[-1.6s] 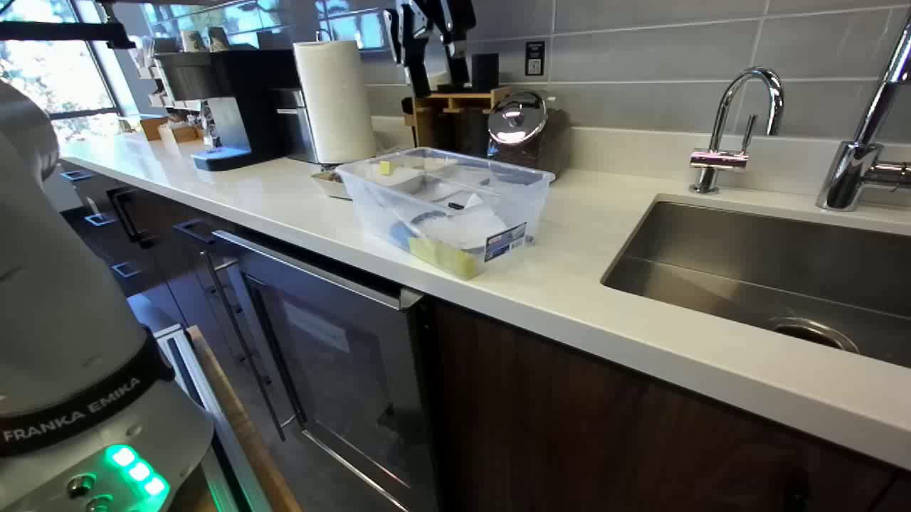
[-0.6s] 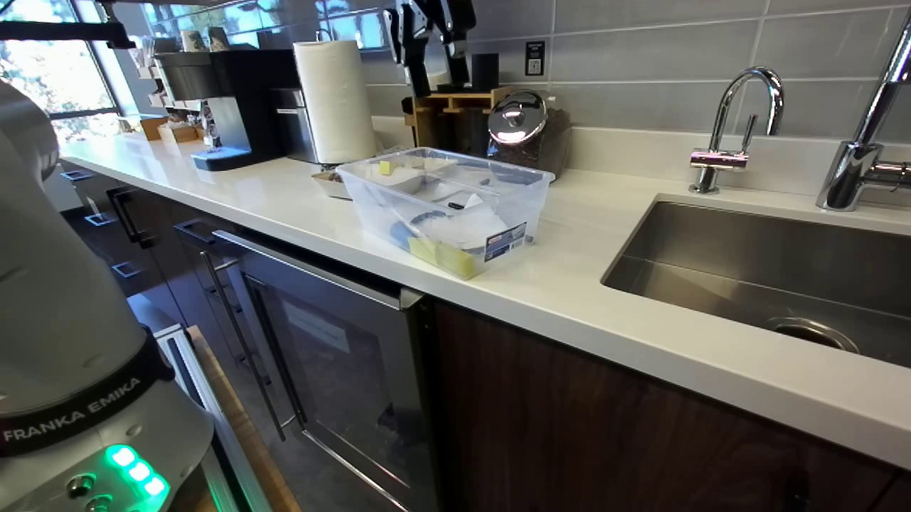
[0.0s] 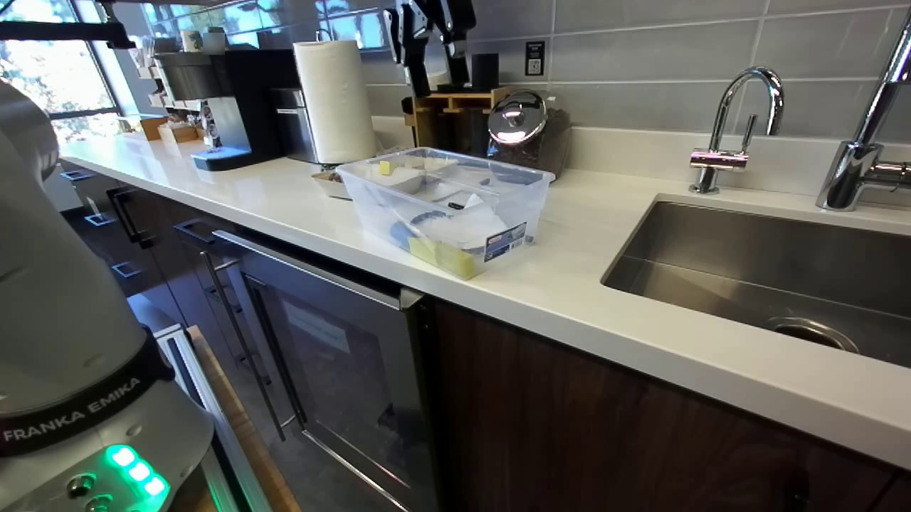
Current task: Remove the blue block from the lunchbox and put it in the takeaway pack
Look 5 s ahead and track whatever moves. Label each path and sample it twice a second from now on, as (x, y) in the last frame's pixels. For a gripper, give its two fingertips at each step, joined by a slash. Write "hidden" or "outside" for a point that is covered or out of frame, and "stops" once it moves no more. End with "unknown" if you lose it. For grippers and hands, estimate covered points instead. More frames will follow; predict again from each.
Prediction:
blue block: (406, 235) (406, 235) (406, 235) (406, 235) (406, 235) (406, 235) (406, 235) (406, 235) (406, 235) (402, 232) (409, 195)
gripper: (461, 84)/(425, 98) (434, 99)/(402, 106) (437, 138)/(408, 134) (440, 185)/(412, 176) (434, 211)/(406, 197) (431, 222)/(403, 207) (424, 230)/(395, 214) (424, 237)/(397, 220) (416, 235)/(397, 222) (414, 230)/(395, 219) (429, 171)/(408, 166)

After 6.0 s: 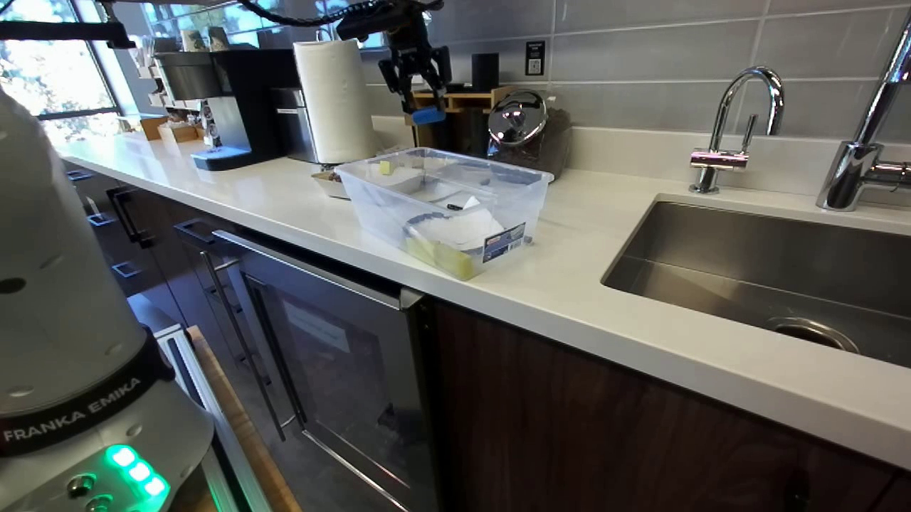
blue block: (426, 115) (421, 115) (415, 114) (410, 117) (402, 133) (403, 144) hidden hidden hidden hidden hidden
gripper: (441, 109)/(416, 112) (431, 108)/(405, 111) (432, 101)/(406, 106) (421, 115)/(396, 118) (414, 130)/(391, 134) (413, 138)/(392, 143) (416, 150)/(395, 155) (415, 155)/(395, 159) (422, 140)/(392, 147) (411, 129)/(378, 129) (396, 131)/(359, 126)

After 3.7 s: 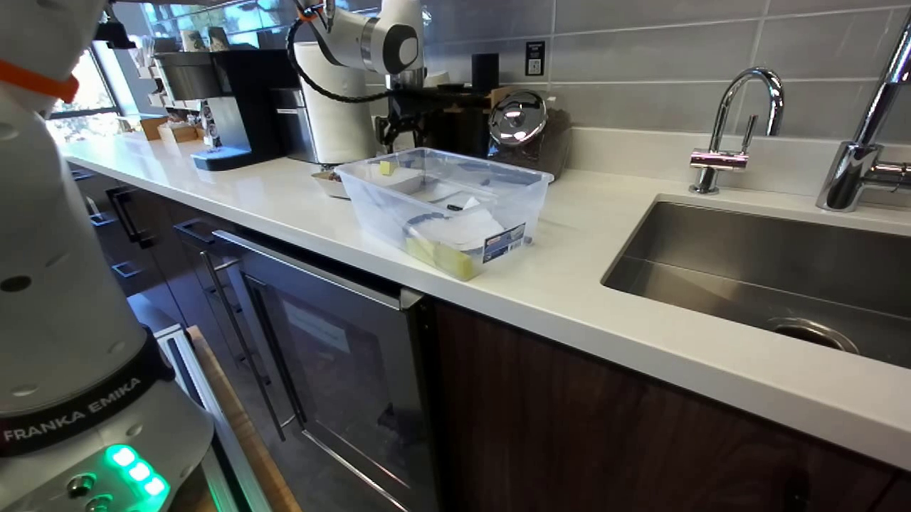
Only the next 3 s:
gripper: (419, 150)/(393, 156) (418, 134)/(386, 138) (404, 130)/(368, 127) (395, 126)/(356, 121) (380, 103)/(341, 97) (331, 64)/(301, 66) (312, 45)/(286, 52)

